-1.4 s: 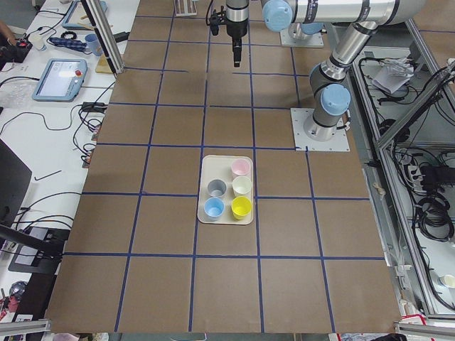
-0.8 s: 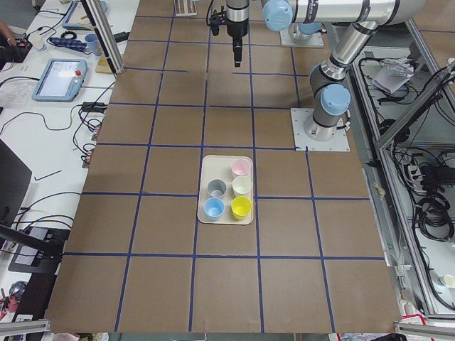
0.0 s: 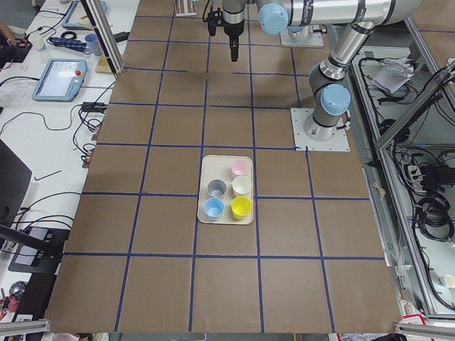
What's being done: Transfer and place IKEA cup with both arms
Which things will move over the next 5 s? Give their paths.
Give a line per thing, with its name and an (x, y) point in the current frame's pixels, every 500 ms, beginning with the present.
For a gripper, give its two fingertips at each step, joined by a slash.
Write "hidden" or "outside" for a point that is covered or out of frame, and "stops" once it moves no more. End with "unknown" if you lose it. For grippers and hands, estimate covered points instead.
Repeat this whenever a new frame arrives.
robot's left gripper: (234, 61)/(233, 44) (231, 37)/(230, 16) (230, 17)/outside (226, 3)/outside (225, 0)/outside outside outside outside outside outside outside

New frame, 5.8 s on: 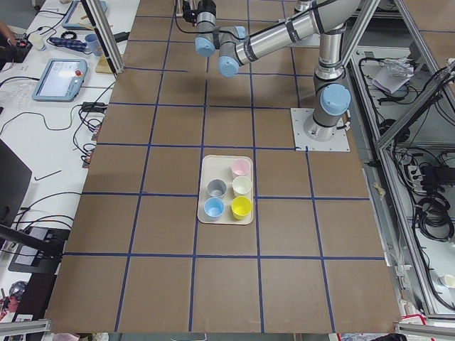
light blue cup: hidden hidden hidden hidden hidden hidden hidden (176, 48) (189, 63) (203, 85) (210, 110)
robot's left gripper: outside outside outside outside outside outside (190, 13)/(190, 12) (172, 32)/(172, 31) (184, 60)/(183, 59) (207, 80)/(207, 79) (212, 109)/(212, 108)
robot's right gripper: outside outside outside/(206, 1) outside/(206, 2) outside outside outside outside outside outside outside

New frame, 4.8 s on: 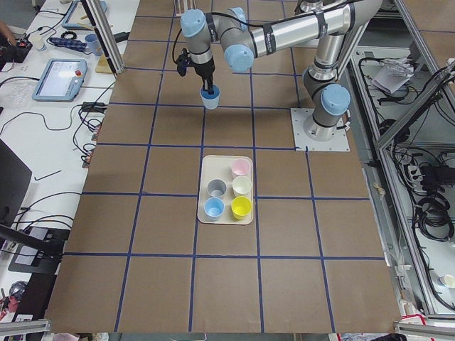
light blue cup: (210, 98) (210, 125) (209, 147) (209, 157) (211, 163) (213, 169) stops
robot's left gripper: (211, 95)/(212, 94) (213, 124)/(213, 123) (212, 145)/(212, 144) (212, 155)/(212, 155) (216, 164)/(216, 163) (217, 165)/(218, 164) (217, 165)/(220, 152) (211, 139)/(216, 123) (214, 92)/(218, 78) (227, 63)/(230, 48) (232, 60)/(235, 46)

